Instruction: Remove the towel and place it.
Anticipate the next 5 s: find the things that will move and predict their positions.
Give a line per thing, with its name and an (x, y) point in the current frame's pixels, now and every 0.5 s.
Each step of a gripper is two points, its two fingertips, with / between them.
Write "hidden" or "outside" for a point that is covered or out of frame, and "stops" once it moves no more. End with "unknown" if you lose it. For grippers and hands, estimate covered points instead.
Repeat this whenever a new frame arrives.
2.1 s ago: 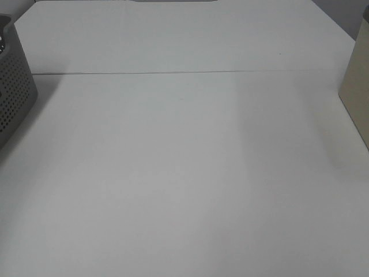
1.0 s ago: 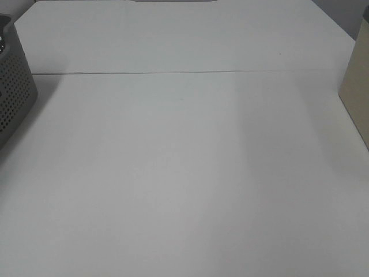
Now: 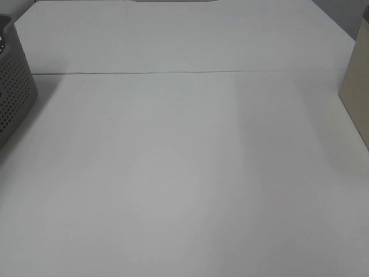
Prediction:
dark grey towel: hidden hidden hidden hidden (43, 39) (72, 47) (89, 53) (99, 55) stops
right gripper: outside outside outside outside outside outside outside (231, 58)/(250, 38) (171, 70)/(188, 54) (142, 102)/(166, 81) (151, 92)/(163, 80)

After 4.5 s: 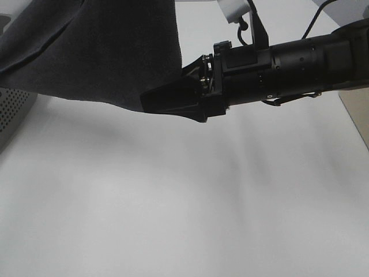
dark grey towel: (100, 55) (100, 54) (109, 54) (171, 66) (233, 78) (197, 57) (172, 47) (175, 46) (180, 44) stops
right gripper: (141, 102)/(166, 81) (150, 93)/(163, 80) (158, 84)/(161, 80) outside outside outside outside outside outside outside outside

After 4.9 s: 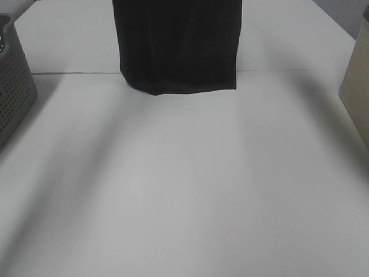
dark grey towel: (178, 45) (176, 46) (174, 47) (175, 46) (177, 44) (170, 46) (158, 54) (162, 79) (182, 138) (182, 168) (176, 190)
left gripper: outside outside outside outside outside outside outside outside (16, 152)/(14, 156) (13, 197)/(10, 201) outside
right gripper: outside outside outside outside outside outside outside outside (321, 94)/(325, 99) (317, 143)/(321, 148) outside

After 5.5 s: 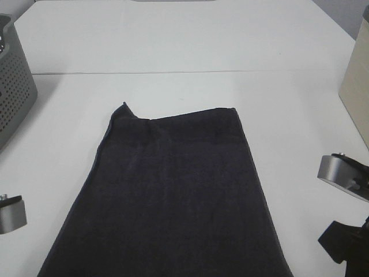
left gripper: outside outside outside outside outside outside outside (103, 168)/(54, 154) (69, 122)/(24, 118) (84, 102)/(47, 110) (97, 104)/(66, 110)
right gripper: outside outside outside outside outside outside outside (312, 176)/(355, 179) (311, 124)/(351, 134) (276, 92)/(304, 105) (266, 91)/(289, 104)

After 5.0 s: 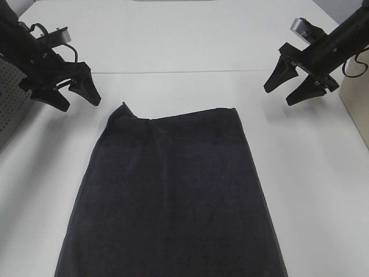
dark grey towel: (172, 204) (172, 204) (172, 204) (172, 204) (172, 204) (171, 204) (171, 203) (171, 200) (173, 193) (176, 187) (178, 181)
left gripper: (97, 104)/(66, 110) (109, 112)/(80, 120) (118, 110)/(90, 121) (123, 113)/(93, 123) (136, 114)/(110, 122) (131, 116)/(113, 122) (122, 119)/(119, 121) (122, 110)/(119, 111) (123, 92)/(120, 94) (126, 75)/(123, 77) (128, 59)/(126, 61)
right gripper: (266, 91)/(289, 104) (260, 99)/(280, 111) (253, 101)/(272, 114) (240, 105)/(260, 116) (216, 115)/(237, 122) (211, 115)/(228, 119) (220, 115)/(223, 117) (221, 105)/(224, 106) (222, 85)/(225, 87) (224, 72)/(226, 74) (225, 59)/(228, 61)

